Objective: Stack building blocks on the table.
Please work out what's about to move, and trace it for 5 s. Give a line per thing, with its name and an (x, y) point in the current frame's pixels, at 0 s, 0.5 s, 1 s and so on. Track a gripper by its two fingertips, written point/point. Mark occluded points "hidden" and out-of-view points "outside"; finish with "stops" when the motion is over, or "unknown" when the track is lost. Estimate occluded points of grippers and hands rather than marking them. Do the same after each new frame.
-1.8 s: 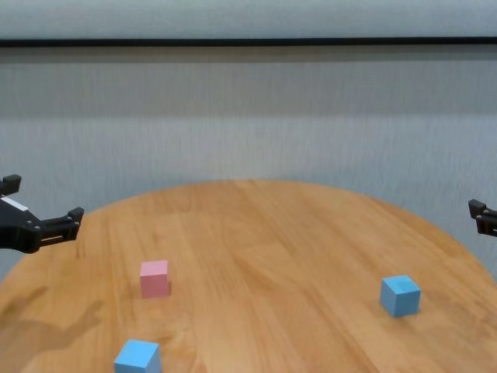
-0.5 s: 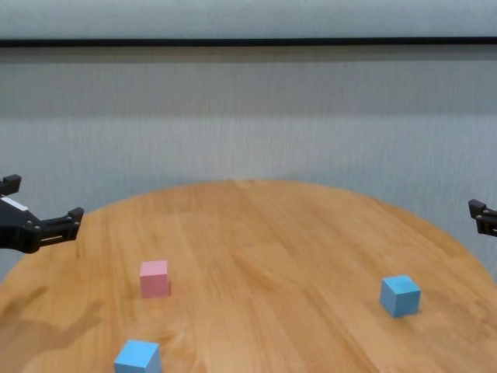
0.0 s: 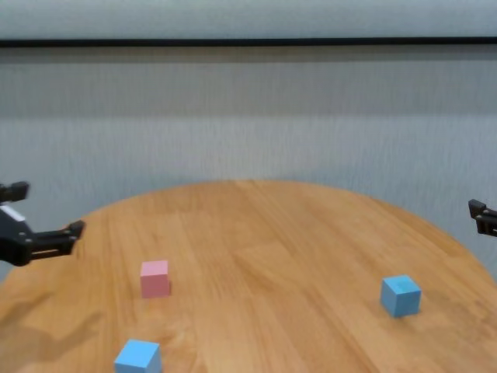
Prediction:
robot's left gripper: (25, 183)/(77, 218) (37, 202)/(80, 238) (56, 207)/(95, 245) (58, 212)/(93, 256) (74, 237)/(106, 284) (93, 247)/(124, 297) (109, 272)/(138, 327) (126, 292)/(155, 345) (134, 302)/(162, 355) (138, 308)/(166, 364) (141, 313)/(169, 368)

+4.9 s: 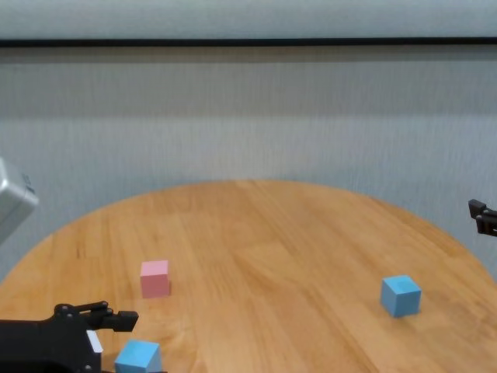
blue cube: (138, 362) (138, 362) (138, 362) (138, 362) (139, 364) (141, 366) (139, 291) (171, 239) (219, 249) (235, 255) (240, 260)
robot's left gripper: (141, 312)/(168, 367) (142, 317)/(170, 371) (143, 322)/outside (145, 326)/outside (147, 330)/(168, 371) (146, 323)/(163, 352) (146, 258)/(166, 280) (179, 216)/(200, 235) (221, 227)/(242, 246) (235, 232)/(256, 250) (240, 235)/(261, 252)

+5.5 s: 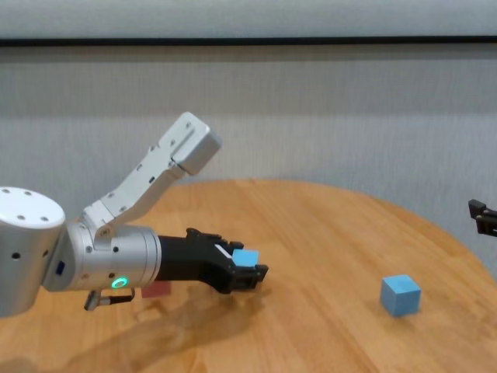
robot's left gripper: (242, 243)/(262, 262) (237, 244)/(259, 265) (216, 216)/(247, 243) (161, 181)/(199, 212) (124, 186)/(162, 219) (118, 190)/(156, 224) stops
robot's right gripper: (469, 207)/outside (469, 207)/outside (469, 207)/outside (469, 207)/outside (467, 204)/outside (455, 188)/outside (436, 190)/(495, 166) (415, 212)/(477, 197) (405, 239)/(468, 227) (400, 268)/(464, 256) (391, 285)/(456, 275)

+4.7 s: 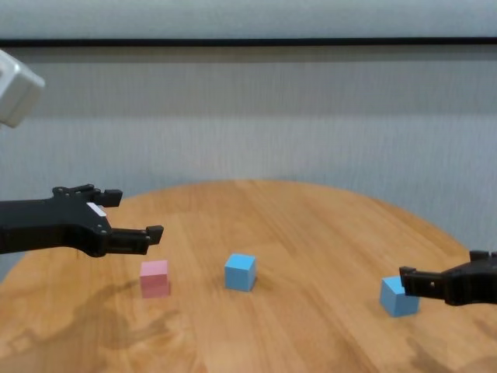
robot's right gripper: (397, 275)/(461, 264) (386, 292)/(451, 282) (377, 302)/(440, 290) (372, 302)/(433, 288) (369, 300)/(429, 287) (360, 300)/(420, 286) (360, 302)/(420, 289) stops

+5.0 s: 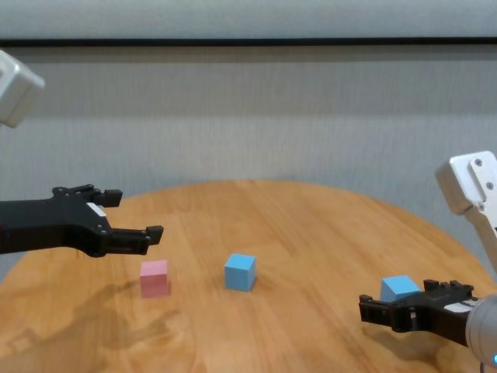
blue cube: (400, 295) (400, 295) (400, 295) (400, 295) (400, 295) (400, 294) (390, 243) (335, 183) (285, 177) (277, 177) (275, 170)
robot's right gripper: (358, 301)/(417, 290) (357, 300)/(415, 288) (358, 299)/(415, 288) (361, 299)/(413, 289) (370, 298)/(405, 291) (376, 290)/(399, 286) (360, 241)/(381, 236) (301, 183)/(319, 179) (256, 175)/(273, 171) (250, 181)/(266, 173) (253, 175)/(267, 162)

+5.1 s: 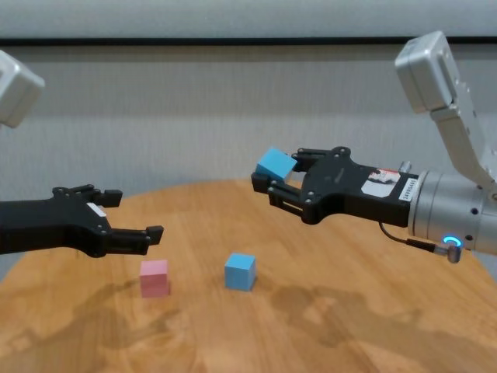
blue cube: (275, 168) (289, 163) (290, 170) (272, 191) (258, 207) (252, 214) (248, 223) (251, 235) (248, 238) (243, 236) (241, 236)
robot's right gripper: (254, 172)/(267, 159) (265, 164)/(278, 152) (262, 185)/(275, 175) (244, 204)/(257, 195) (235, 216)/(248, 206) (229, 223)/(242, 213) (226, 232)/(240, 222) (227, 243)/(240, 232) (225, 246)/(238, 235) (221, 245)/(234, 235) (220, 247)/(234, 236)

